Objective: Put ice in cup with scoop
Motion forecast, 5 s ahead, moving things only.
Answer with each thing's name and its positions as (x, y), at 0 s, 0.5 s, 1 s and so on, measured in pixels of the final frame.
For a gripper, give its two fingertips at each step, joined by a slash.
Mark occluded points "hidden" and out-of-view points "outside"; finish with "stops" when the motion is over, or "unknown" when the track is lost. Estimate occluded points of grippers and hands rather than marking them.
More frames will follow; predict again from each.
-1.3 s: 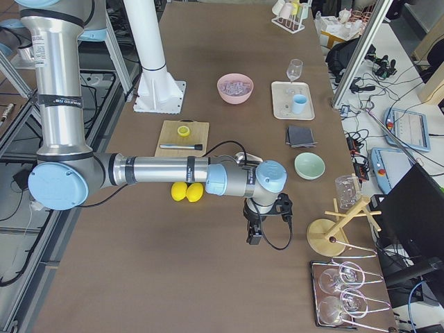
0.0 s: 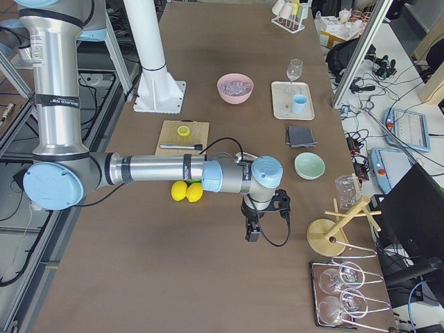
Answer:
metal scoop: (245, 161) (245, 161) (245, 161) (245, 161) (245, 161) (245, 161) (247, 158) (250, 154) (253, 149) (251, 136) (249, 122)
robot's left gripper: outside/(246, 2) (248, 8)/(246, 13) (249, 21)/(244, 25) (248, 34)/(241, 37) (247, 48)/(238, 50) (242, 58)/(231, 58) (243, 60)/(231, 60) (244, 61)/(232, 60) (246, 62)/(233, 62) (246, 63)/(233, 62) (241, 72)/(227, 72)
robot's right gripper: (245, 214)/(248, 238) (248, 190)/(248, 212) (247, 167)/(245, 185) (238, 155)/(236, 172) (224, 151)/(223, 165) (219, 153)/(218, 167) (219, 157)/(218, 167) (220, 160)/(220, 164) (226, 151)/(225, 154) (230, 138)/(231, 141) (231, 132)/(234, 135)

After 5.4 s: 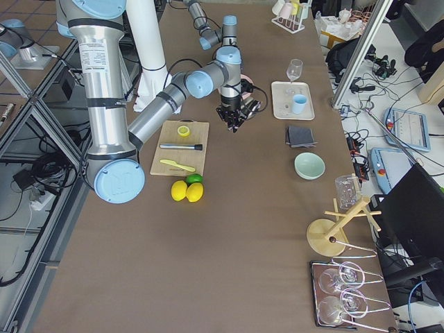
metal scoop: (248, 111) (245, 104) (242, 95) (240, 86) (239, 82) (238, 83) (237, 85) (236, 87) stops
robot's left gripper: (236, 79)/(222, 79) (239, 79)/(224, 79) (243, 82)/(229, 82) (244, 86)/(229, 86) (241, 88)/(227, 87) stops
robot's right gripper: (231, 130)/(235, 132) (238, 124)/(243, 125) (241, 116)/(246, 117) (244, 103)/(249, 104) (239, 95)/(243, 96) (237, 94)/(241, 94) (234, 94)/(239, 95) (233, 95)/(237, 96) (231, 97)/(235, 97) stops

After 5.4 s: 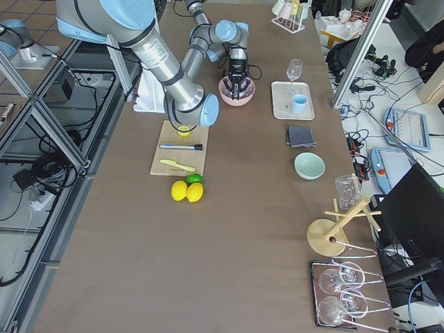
metal scoop: (236, 89) (237, 88) (238, 87) (239, 87) (241, 86) (243, 84) (246, 77) (248, 69) (256, 75) (266, 86) (275, 97)
robot's left gripper: (241, 88)/(227, 88) (241, 89)/(227, 88) (241, 89)/(227, 88) (241, 89)/(227, 89) (241, 89)/(227, 89) (241, 89)/(227, 89) (241, 89)/(227, 88) (241, 85)/(227, 85) (240, 79)/(226, 79) (243, 71)/(229, 71) (247, 61)/(235, 63)
robot's right gripper: (233, 101)/(237, 101) (235, 102)/(239, 102) (236, 103)/(240, 103) (236, 103)/(239, 103) (236, 104)/(239, 104) (234, 103)/(238, 103) (233, 99)/(236, 99) (236, 92)/(239, 93) (242, 101)/(246, 102) (249, 109)/(252, 111) (253, 109)/(256, 111)

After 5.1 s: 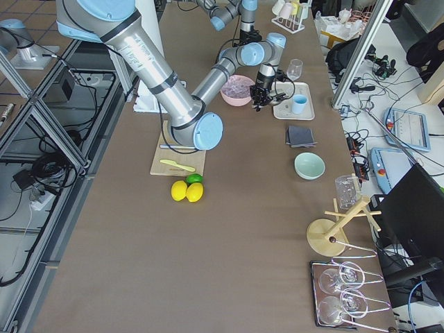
metal scoop: (277, 99) (289, 100) (290, 99) (287, 96) (284, 93) (285, 92) (286, 97) (286, 103) (284, 112) (272, 129) (260, 146)
robot's left gripper: (249, 59)/(237, 61) (253, 49)/(242, 54) (255, 33)/(247, 39) (248, 11)/(245, 17) outside/(242, 2) stops
robot's right gripper: (255, 109)/(257, 111) (270, 106)/(273, 109) (272, 102)/(275, 105) (266, 97)/(269, 99) (265, 93)/(268, 96) (268, 91)/(270, 94) (269, 90)/(271, 92) (271, 97)/(273, 100) (257, 113)/(259, 116) (237, 131)/(238, 134) (230, 145)/(231, 149)

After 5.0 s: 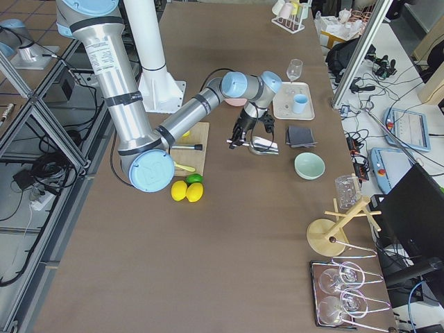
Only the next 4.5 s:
metal scoop: (260, 146) (257, 149) (254, 153) (251, 156) stops
robot's right gripper: (231, 145)/(231, 148) (230, 153)/(230, 156) (227, 152)/(227, 155) (225, 152)/(224, 156) (225, 147)/(224, 158) (239, 141)/(238, 155) (265, 150)/(265, 169) (255, 194)/(258, 218) (238, 212)/(239, 237) (237, 213)/(237, 238)

